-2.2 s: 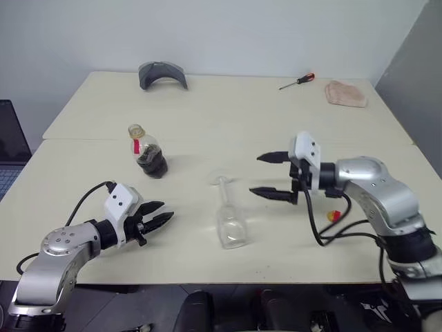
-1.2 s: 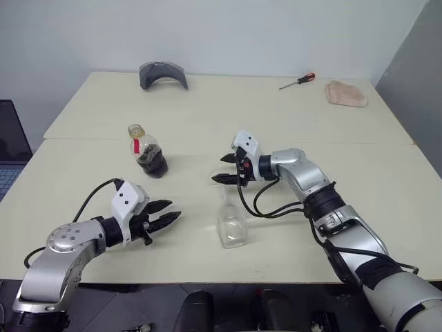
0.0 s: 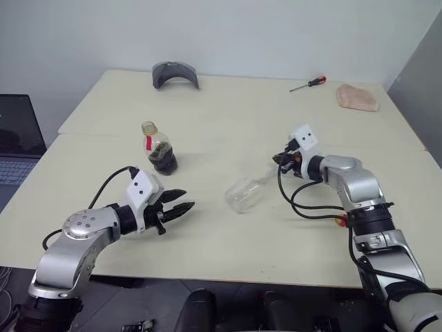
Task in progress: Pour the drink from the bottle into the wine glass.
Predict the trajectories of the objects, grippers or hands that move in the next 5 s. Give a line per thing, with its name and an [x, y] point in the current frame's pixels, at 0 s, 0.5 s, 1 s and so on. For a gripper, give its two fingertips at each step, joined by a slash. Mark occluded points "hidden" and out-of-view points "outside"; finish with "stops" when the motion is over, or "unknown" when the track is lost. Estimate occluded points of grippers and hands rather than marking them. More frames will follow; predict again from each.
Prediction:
clear wine glass: [255, 187] [280, 180] [290, 174] [285, 178] [286, 183] [286, 186] [282, 187] [283, 188] [283, 190] [276, 175] [262, 153]
plastic drink bottle with red label: [160, 149] [165, 147] [165, 147] [157, 149] [155, 149] [154, 150] [152, 151] stops
left gripper: [186, 192]/[195, 203] [205, 182]/[213, 194] [222, 179]/[228, 192] [225, 178]/[232, 190] [226, 176]/[233, 190] [228, 179]/[235, 193] [231, 184]/[237, 198] [232, 184]/[238, 198] [232, 184]/[239, 197] [226, 181]/[234, 193] [217, 175]/[225, 187]
right gripper: [272, 158]/[277, 156] [306, 161]/[310, 158] [322, 164]/[326, 161] [314, 172]/[318, 169] [307, 156]/[313, 153] [311, 180]/[324, 155] [295, 200]/[298, 170] [294, 196]/[296, 174] [294, 195]/[295, 185] [281, 182]/[284, 177] [259, 166]/[267, 163]

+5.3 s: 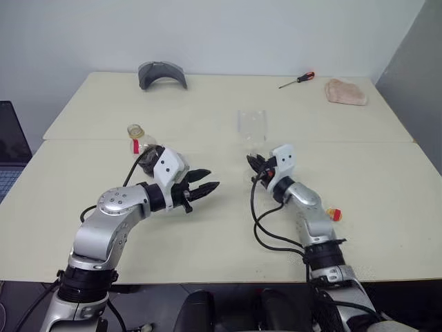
clear wine glass: [253, 140] [248, 148] [257, 162] [256, 156] stops
plastic drink bottle with red label: [148, 152] [151, 151] [151, 151] [153, 151] [153, 151] [153, 151] [154, 150] [160, 150] [196, 109] [224, 101] [232, 101]
left gripper: [211, 172]/[220, 183] [213, 167]/[221, 178] [213, 166]/[221, 177] [206, 166]/[217, 177] [167, 169]/[190, 179] [131, 169]/[162, 178] [141, 154]/[170, 158] [148, 148]/[174, 150] [183, 109]/[206, 114] [216, 106]/[226, 93] [226, 107]/[235, 89]
right gripper: [247, 156]/[256, 154] [237, 165]/[249, 163] [236, 183]/[256, 174] [239, 186]/[261, 172] [248, 201]/[265, 178] [254, 213]/[269, 183] [252, 214]/[266, 181] [250, 211]/[266, 178] [253, 186]/[274, 159] [259, 163]/[285, 142] [259, 160]/[285, 140]

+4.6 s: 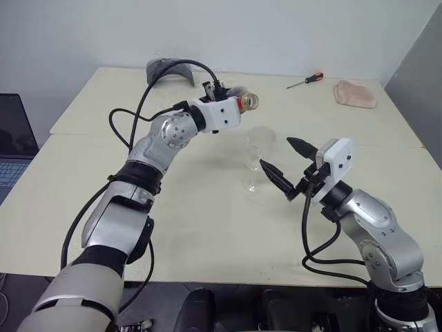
plastic drink bottle with red label: [229, 101] [233, 101] [238, 100] [241, 97] [239, 95] [238, 94] [237, 94] [237, 93] [238, 94] [234, 97] [194, 106]
left gripper: [222, 107]/[229, 89] [227, 107]/[236, 89] [231, 107]/[244, 89] [233, 104]/[248, 84] [232, 102]/[247, 82] [230, 102]/[245, 81] [229, 102]/[244, 81] [229, 101]/[244, 80] [230, 101]/[245, 80] [225, 102]/[241, 86] [182, 106]/[203, 111]
right gripper: [260, 159]/[287, 138] [258, 161]/[285, 140] [257, 162]/[283, 142] [256, 163]/[282, 142] [256, 164]/[282, 142] [256, 164]/[282, 142] [256, 164]/[282, 143] [256, 165]/[282, 143] [255, 167]/[280, 144] [251, 171]/[276, 148] [244, 185]/[265, 157]

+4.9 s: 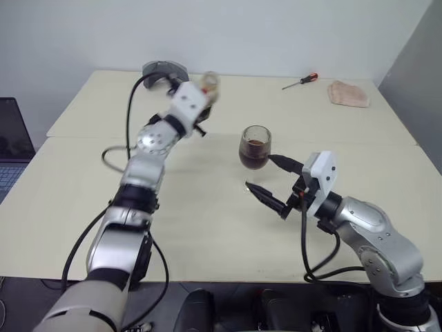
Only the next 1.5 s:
plastic drink bottle with red label: [205, 97] [149, 142] [147, 145] [149, 147]
left gripper: [194, 97]/[213, 103] [134, 141]/[160, 142] [128, 146]/[168, 147] [93, 173]/[136, 173]
right gripper: [245, 182]/[267, 156] [239, 196]/[255, 161] [239, 206]/[251, 171] [272, 199]/[292, 180]

